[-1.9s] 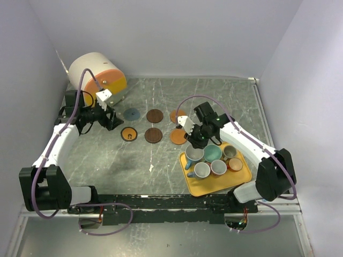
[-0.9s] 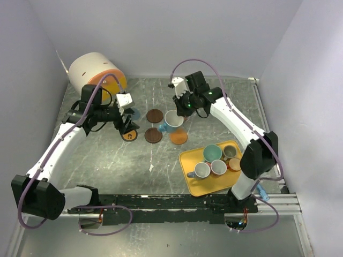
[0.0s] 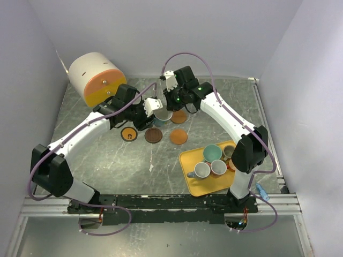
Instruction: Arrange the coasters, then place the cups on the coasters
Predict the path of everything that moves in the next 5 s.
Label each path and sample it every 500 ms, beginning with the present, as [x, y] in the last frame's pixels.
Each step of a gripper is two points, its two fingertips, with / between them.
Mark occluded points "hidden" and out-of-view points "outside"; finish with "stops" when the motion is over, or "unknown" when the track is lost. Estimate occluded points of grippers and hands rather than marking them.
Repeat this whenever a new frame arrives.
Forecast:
blue mug with white interior: [162, 116] [162, 116] [139, 111] [133, 109] [130, 108] stops
robot's left gripper: [151, 117]/[154, 126] [152, 120]/[153, 122] [132, 116]/[133, 118] [124, 111]/[125, 112] [125, 114]/[126, 116] [125, 112]/[126, 113] [123, 111]/[124, 112] [123, 113]/[124, 114] [122, 109]/[125, 112] [120, 105]/[125, 112] [110, 99]/[120, 109]
robot's right gripper: [167, 109]/[168, 108] [167, 111]/[168, 110] [166, 109]/[171, 105] [186, 109]/[191, 105] [194, 115]/[198, 110] [194, 116]/[197, 111] [194, 116]/[197, 112] [194, 117]/[197, 113] [195, 118]/[199, 113] [197, 134]/[202, 125] [209, 143]/[215, 135]

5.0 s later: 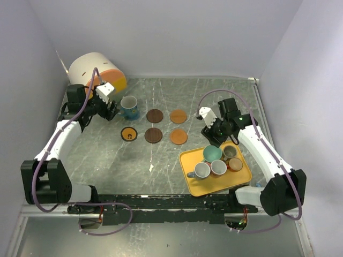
wide teal cup: [212, 154] [212, 154] [212, 154] [210, 155] [206, 147] [194, 138] [169, 128] [164, 126] [163, 126] [160, 128] [137, 125]
robot's left gripper: [110, 100]/[120, 110] [109, 103]/[120, 113] [109, 104]/[120, 114] [110, 104]/[120, 115] [110, 104]/[120, 115] [113, 106]/[123, 118] [140, 117]/[144, 132] [152, 122]/[154, 136] [154, 128]/[155, 133] [153, 131]/[153, 132] [128, 130]/[129, 131]
robot's right gripper: [211, 143]/[217, 135] [215, 149]/[218, 141] [213, 149]/[215, 144] [212, 148]/[213, 146] [211, 146]/[212, 145] [199, 131]/[200, 130] [175, 122]/[176, 121] [169, 120]/[170, 120] [168, 121]/[169, 121] [168, 123]/[170, 121] [175, 124]/[178, 121]

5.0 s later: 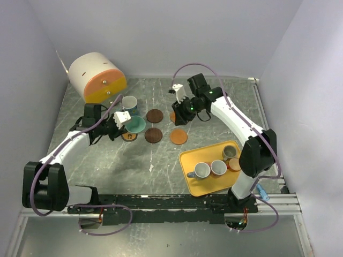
wide teal cup: [135, 125] [131, 130] [131, 130] [131, 128] stops
robot's left gripper: [127, 130]/[128, 131] [124, 135]/[124, 136] [124, 135]/[125, 135] [124, 132]/[124, 133] [123, 132]/[124, 133] [123, 132]/[124, 135] [121, 134]/[123, 137] [120, 133]/[122, 136] [114, 123]/[120, 131] [108, 117]/[118, 127] [107, 115]/[118, 126]
robot's right gripper: [176, 124]/[179, 121] [185, 124]/[188, 121] [185, 124]/[188, 121] [185, 125]/[189, 122] [185, 125]/[189, 122] [185, 125]/[188, 122] [185, 125]/[188, 122] [187, 126]/[191, 122] [194, 145]/[197, 136] [203, 166]/[206, 157] [205, 166]/[207, 159]

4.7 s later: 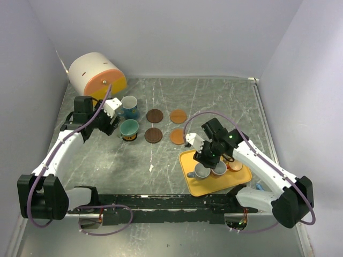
grey mug: [200, 171] [200, 171] [201, 171] [190, 152] [174, 130] [165, 121] [165, 121] [165, 121] [165, 121] [159, 115] [156, 110]
robot's left gripper: [108, 115]/[118, 126] [107, 115]/[117, 126] [106, 116]/[116, 126] [109, 115]/[118, 126] [131, 115]/[136, 128] [150, 118]/[152, 131] [157, 122]/[157, 132] [157, 123]/[158, 129] [157, 125]/[157, 127] [150, 116]/[151, 117] [152, 113]/[153, 114]
robot's right gripper: [205, 166]/[208, 158] [205, 166]/[206, 161] [203, 164]/[203, 163] [192, 144]/[193, 144] [177, 122]/[177, 121] [169, 115]/[169, 114] [168, 115]/[169, 115] [169, 117]/[169, 116] [169, 118]/[170, 116] [187, 111]/[191, 107] [188, 113]/[193, 109]

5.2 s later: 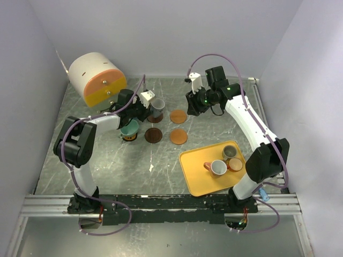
pink mug with white interior: [217, 168] [217, 168] [217, 168] [217, 168] [217, 168] [217, 168] [217, 168] [217, 168] [216, 169] [204, 165] [196, 161]
robot's left gripper: [153, 112]/[153, 113] [153, 114]/[153, 115] [152, 114]/[153, 115] [151, 113]/[153, 115] [151, 113]/[153, 116] [148, 108]/[151, 112] [140, 113]/[144, 123] [138, 114]/[143, 125] [137, 116]/[142, 127] [136, 115]/[141, 126] [131, 115]/[137, 126]
robot's right gripper: [188, 113]/[192, 109] [188, 114]/[193, 111] [188, 114]/[193, 111] [188, 115]/[192, 111] [188, 114]/[193, 111] [196, 125]/[201, 120] [217, 150]/[221, 143] [221, 163]/[224, 157] [220, 164]/[221, 163] [204, 157]/[204, 156] [198, 157]/[200, 151]

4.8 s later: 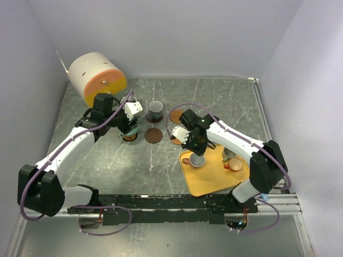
pink mug with white interior: [196, 161] [196, 161] [197, 161] [191, 153] [182, 143] [172, 135] [170, 134] [166, 132] [161, 129] [158, 127] [157, 127]
robot's left gripper: [132, 115]/[138, 126] [132, 114]/[137, 126] [131, 114]/[137, 125] [131, 115]/[137, 126] [140, 122]/[142, 135] [157, 128]/[157, 140] [163, 131]/[162, 140] [163, 135]/[163, 137] [156, 135]/[157, 136] [152, 128]/[153, 129] [151, 129]/[152, 130]
robot's right gripper: [199, 155]/[199, 153] [202, 159]/[206, 151] [202, 158]/[203, 155] [197, 152]/[198, 151] [186, 137]/[186, 136] [174, 128]/[175, 127] [173, 128]/[173, 127] [173, 129]/[173, 128] [176, 125]/[179, 120] [182, 123]/[185, 118] [182, 123]/[185, 119]

